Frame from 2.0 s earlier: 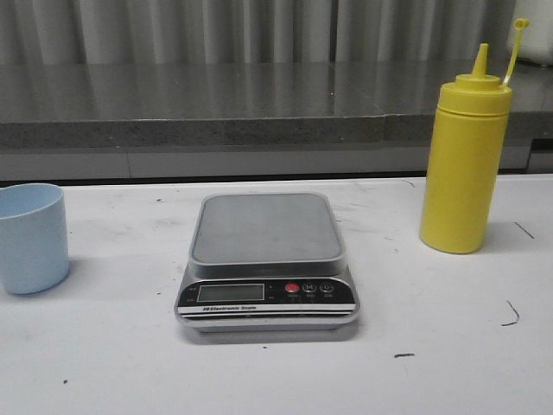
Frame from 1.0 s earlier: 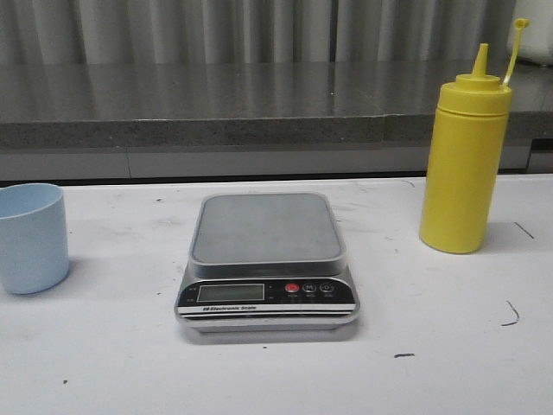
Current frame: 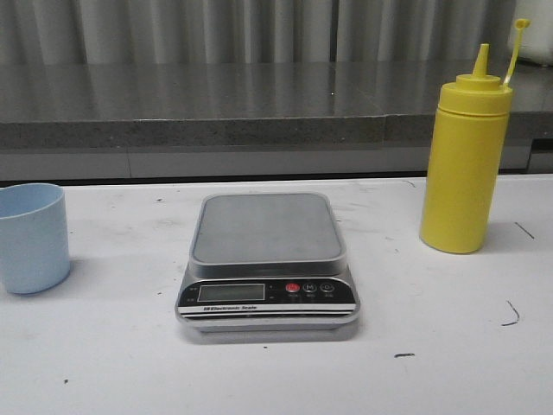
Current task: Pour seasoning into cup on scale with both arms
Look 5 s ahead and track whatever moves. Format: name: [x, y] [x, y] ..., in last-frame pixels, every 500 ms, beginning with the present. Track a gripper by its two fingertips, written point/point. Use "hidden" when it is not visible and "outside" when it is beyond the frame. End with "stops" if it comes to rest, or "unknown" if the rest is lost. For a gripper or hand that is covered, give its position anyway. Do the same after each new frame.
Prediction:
light blue cup: [29, 238] [29, 238] [29, 238] [29, 238] [29, 238] [29, 238] [29, 238] [40, 208] [109, 154] [221, 153] [261, 171]
robot's left gripper: outside outside outside outside outside/[55, 126] [32, 220]/[86, 236] [55, 247]/[86, 258] [64, 234]/[66, 235] [137, 130]/[139, 131] [281, 163]/[283, 163] [307, 175]/[309, 175]

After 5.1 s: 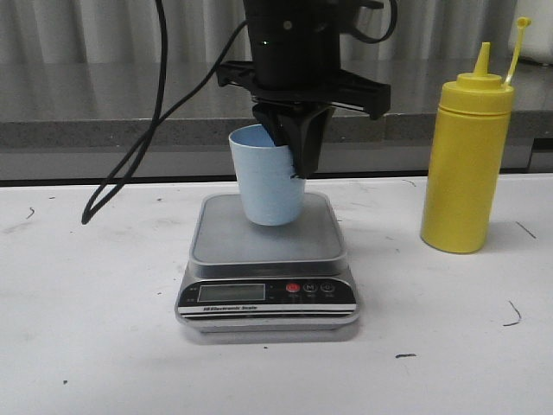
robot's left gripper: [305, 174]/[307, 174] [299, 182]/[301, 183] [285, 177]/[315, 188] [278, 169]/[322, 185] [244, 102]/[290, 114] [56, 81]/[61, 82] outside stops
robot's right gripper: outside outside outside outside outside outside outside outside outside [480, 148]/[545, 140] [448, 185]/[507, 185]

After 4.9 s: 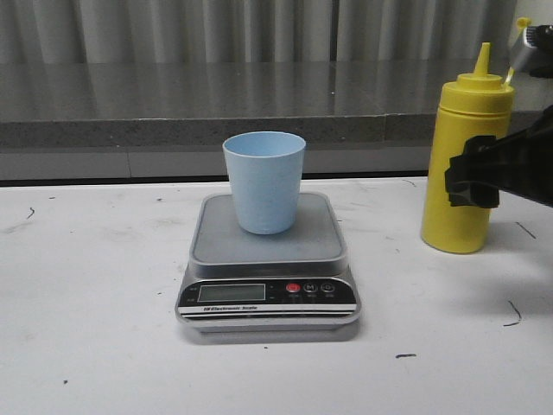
yellow squeeze bottle: [465, 159] [467, 158] [470, 157] [459, 130] [448, 101] [416, 73] [371, 59] [368, 82] [409, 50] [441, 57] [449, 53]
robot's right gripper: [454, 182]/[515, 181] [428, 200]/[483, 199] [420, 204]/[466, 203] [416, 202]/[462, 193] [430, 150]/[465, 111] [421, 103]/[446, 56] [367, 97]/[372, 47] [355, 99]/[353, 51] [398, 72]/[425, 28] [411, 136]/[458, 124] [421, 70]/[474, 70]

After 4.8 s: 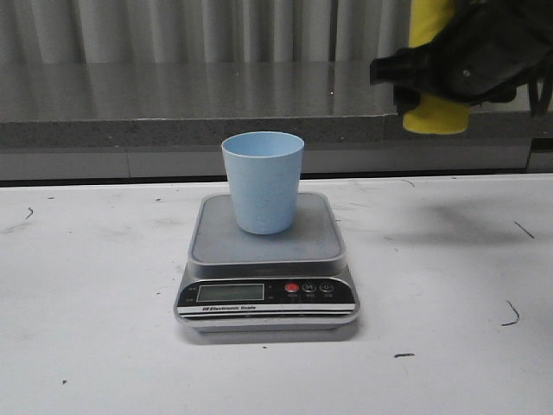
yellow squeeze bottle: [442, 47] [462, 62] [431, 129] [419, 156] [420, 154] [419, 156] [416, 160] [430, 163] [437, 164] stops
robot's right gripper: [400, 97]/[449, 95] [421, 111]/[473, 106] [383, 207]/[429, 195] [386, 206]/[433, 198] [383, 208]/[430, 200] [382, 221]/[438, 216] [376, 192]/[433, 188] [429, 231]/[493, 220] [433, 126]/[502, 125] outside outside

